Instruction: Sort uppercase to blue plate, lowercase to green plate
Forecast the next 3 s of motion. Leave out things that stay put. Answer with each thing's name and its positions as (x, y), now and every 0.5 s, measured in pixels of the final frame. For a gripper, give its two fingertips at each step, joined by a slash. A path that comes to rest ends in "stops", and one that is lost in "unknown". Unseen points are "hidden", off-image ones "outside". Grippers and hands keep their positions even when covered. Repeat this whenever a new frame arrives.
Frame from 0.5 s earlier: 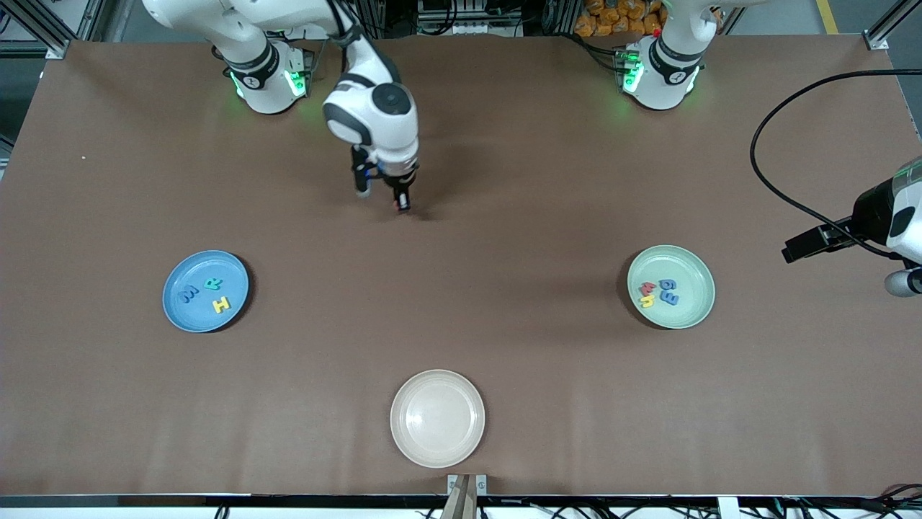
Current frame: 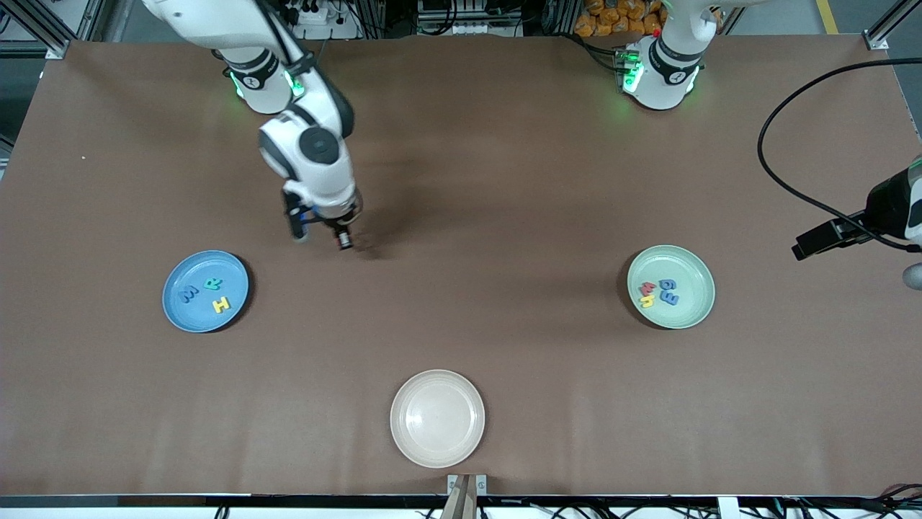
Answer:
robot's right gripper: (341, 234)/(344, 246) (236, 251)/(243, 263) (169, 260)/(179, 274) (154, 250)/(181, 279) (132, 225)/(167, 246) (124, 212)/(169, 223) (46, 199)/(103, 206)

